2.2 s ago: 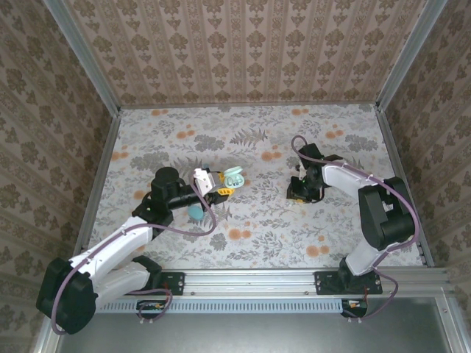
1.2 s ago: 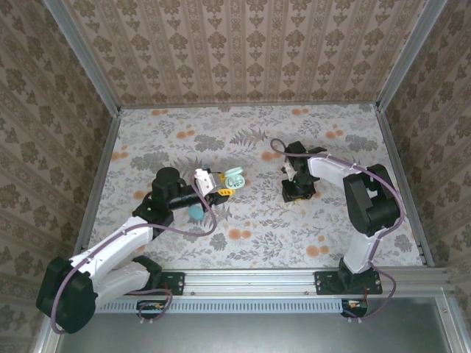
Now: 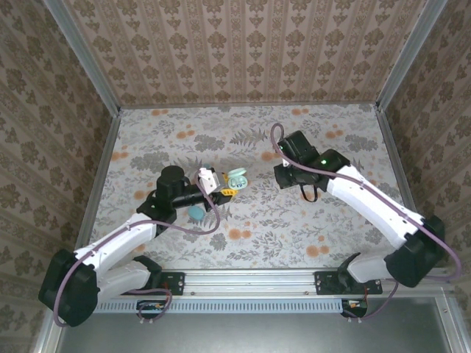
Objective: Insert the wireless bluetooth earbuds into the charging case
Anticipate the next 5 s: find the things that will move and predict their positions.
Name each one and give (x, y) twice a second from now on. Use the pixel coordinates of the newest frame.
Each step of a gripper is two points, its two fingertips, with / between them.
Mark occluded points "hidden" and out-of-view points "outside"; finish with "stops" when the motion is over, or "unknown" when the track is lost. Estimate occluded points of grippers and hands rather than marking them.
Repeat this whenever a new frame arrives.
robot's right gripper: (281, 175)/(284, 174) (256, 171)/(259, 169) (244, 172)/(247, 170) (246, 173)/(249, 171) (249, 172)/(252, 170) (249, 169)/(252, 167) (246, 173)/(249, 171) (245, 174)/(249, 171) (242, 176)/(248, 172) (242, 176)/(249, 171) (246, 170)/(254, 166)

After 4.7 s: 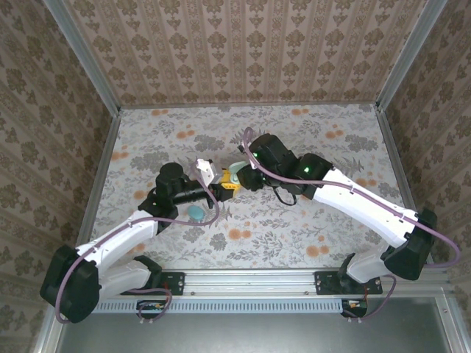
mint green charging case: (238, 174) (240, 174) (243, 178) (243, 175) (241, 171) (244, 165) (254, 160) (264, 162) (274, 163) stops
robot's left gripper: (236, 177)/(239, 185) (236, 177)/(239, 185) (239, 179)/(241, 187) (241, 178)/(243, 185) (239, 171)/(242, 178) (234, 169)/(238, 177) (207, 159)/(224, 175) (187, 164)/(208, 173) (182, 168)/(202, 175) (157, 182)/(176, 175) (150, 196)/(166, 184)
robot's right gripper: (241, 176)/(248, 172) (253, 162)/(261, 159) (243, 159)/(253, 157) (248, 169)/(260, 168) (240, 169)/(251, 172) (238, 167)/(241, 169) (265, 155)/(268, 158) (272, 156)/(275, 159) (280, 164)/(289, 170) (226, 205)/(237, 202) (192, 215)/(205, 206)

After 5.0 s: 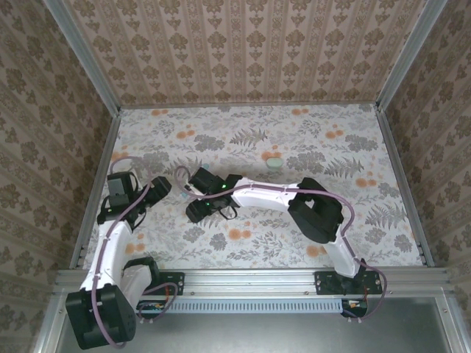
robot's left gripper: (150, 196)/(166, 184) (148, 201)/(164, 187) (147, 201)/(165, 188) (155, 188)/(171, 180) (200, 170)/(212, 183) (226, 173)/(229, 195) (237, 181)/(237, 200) (240, 185)/(238, 202) (240, 189)/(238, 202) (240, 192)/(239, 200) (237, 189)/(237, 197)
robot's right gripper: (192, 215)/(205, 206) (192, 220)/(204, 210) (194, 219)/(201, 213) (212, 210)/(218, 205) (240, 189)/(245, 183) (243, 194)/(247, 187) (244, 199)/(247, 191) (244, 200)/(246, 192) (244, 200)/(245, 192) (243, 203)/(246, 190) (245, 200)/(251, 182)

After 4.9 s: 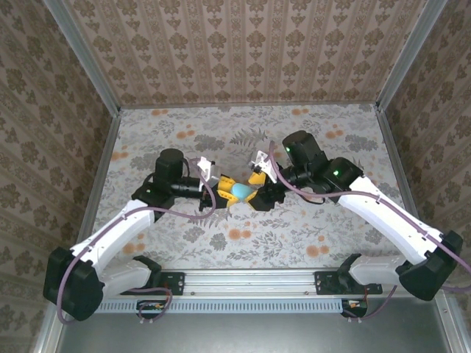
blue charging case: (241, 191) (241, 190) (239, 186) (238, 184) (233, 181) (216, 173) (198, 170) (182, 171) (174, 173) (172, 174) (171, 175)
robot's left gripper: (238, 190)/(237, 198) (237, 189)/(237, 196) (235, 185)/(236, 193) (233, 186)/(234, 193) (230, 184)/(231, 191) (211, 177)/(215, 183) (193, 174)/(199, 179) (178, 177)/(185, 182) (170, 180)/(178, 184) (167, 180)/(175, 184) (166, 181)/(174, 185)
robot's right gripper: (245, 201)/(250, 183) (242, 200)/(249, 181) (242, 193)/(252, 175) (244, 183)/(257, 167) (249, 173)/(263, 159) (251, 174)/(266, 164) (230, 184)/(245, 178) (200, 186)/(211, 183) (188, 192)/(196, 189) (184, 194)/(191, 190) (183, 197)/(190, 191)

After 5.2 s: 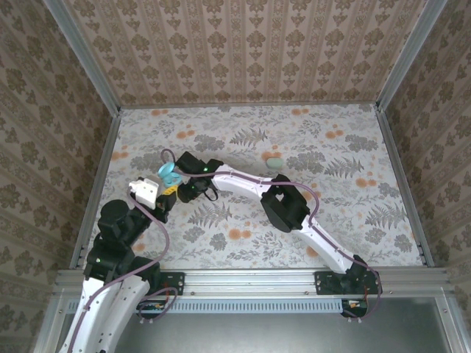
blue charging case: (170, 175) (177, 175) (185, 174) (192, 174) (205, 175) (217, 176) (224, 176) (222, 173) (213, 168) (209, 171) (208, 171)
robot's left gripper: (166, 181)/(174, 185) (167, 182)/(175, 185) (173, 178)/(180, 183) (187, 175)/(193, 180) (197, 176)/(203, 180) (216, 179)/(219, 184) (218, 177)/(222, 183) (219, 180)/(223, 185) (208, 174)/(213, 179) (205, 176)/(210, 181) (205, 176)/(209, 181)
robot's right gripper: (183, 197)/(190, 191) (190, 197)/(192, 194) (229, 198)/(231, 195) (254, 207)/(259, 202) (254, 187)/(262, 182) (232, 194)/(236, 190) (227, 182)/(231, 179) (239, 163)/(246, 160) (258, 195)/(263, 196) (245, 210)/(249, 210) (251, 208)/(253, 208)

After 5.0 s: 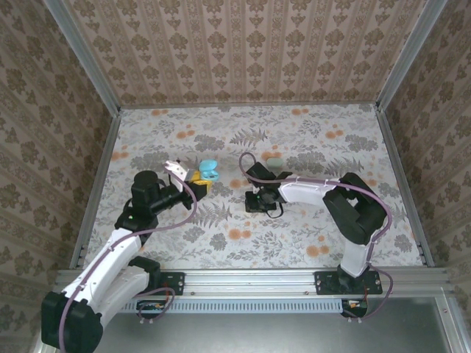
robot's right gripper: (250, 208)/(253, 208) (264, 198)/(265, 198) (257, 194)/(265, 194) (247, 203)/(254, 205) (247, 197)/(254, 196) (250, 195)/(257, 193) (247, 196)/(254, 194) (245, 195)/(252, 194) (245, 193)/(255, 192) (243, 198)/(253, 197) (245, 201)/(252, 201)

